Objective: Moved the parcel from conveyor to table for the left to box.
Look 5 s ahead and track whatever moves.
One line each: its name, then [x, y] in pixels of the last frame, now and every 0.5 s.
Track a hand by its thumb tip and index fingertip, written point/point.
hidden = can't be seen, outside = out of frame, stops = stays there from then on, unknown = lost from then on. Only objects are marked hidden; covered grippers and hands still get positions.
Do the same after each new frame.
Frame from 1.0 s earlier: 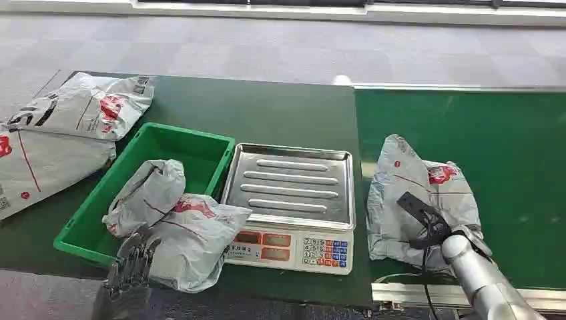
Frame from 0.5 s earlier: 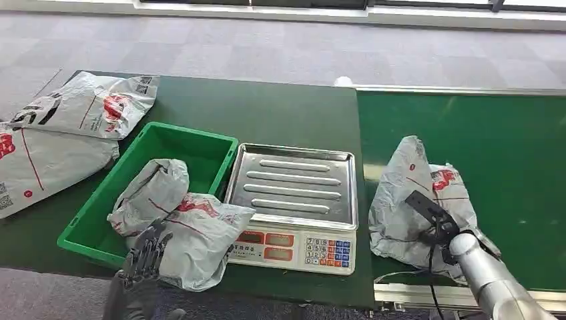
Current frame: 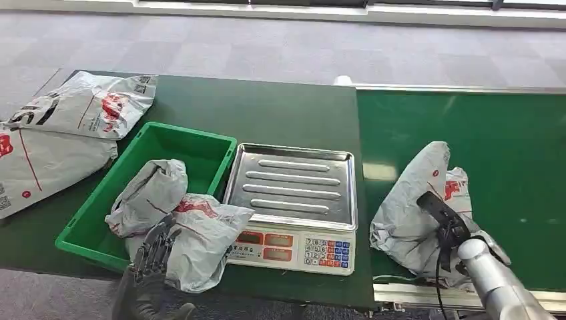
large grey plastic parcel with red and black print: [425, 220] [428, 171] [373, 171] [319, 171] [277, 175] [262, 181] [264, 181] [264, 181] [265, 181] [267, 181] [272, 180]
left robot hand: [193, 306] [194, 298] [199, 292] [205, 286] [207, 279] [194, 270] [187, 254] [191, 227] [228, 193] [287, 210] [296, 207]
right robot hand: [436, 234]/[451, 212] [428, 230]/[463, 178] [383, 214]/[406, 165] [338, 197]/[348, 152] [303, 189]/[300, 147] [284, 190]/[282, 140] [293, 191]/[310, 131] [333, 190]/[374, 131] [399, 203]/[478, 161] [412, 210]/[499, 177] [411, 209]/[496, 176]

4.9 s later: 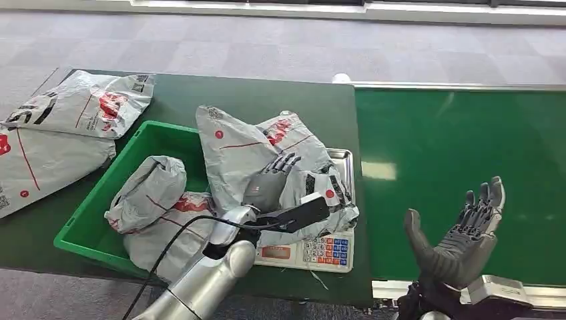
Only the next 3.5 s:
large grey plastic parcel with red and black print: [272, 181] [270, 177] [268, 173] [249, 159] [219, 137] [138, 114] [135, 134] [132, 153]
left robot hand: [296, 208] [294, 204] [292, 200] [267, 173] [234, 152] [168, 135] [166, 149] [165, 163]
right robot hand: [411, 210]/[497, 177] [408, 208]/[493, 175] [406, 207]/[490, 174] [410, 217]/[495, 187] [413, 220]/[499, 190] [410, 223]/[493, 190] stops

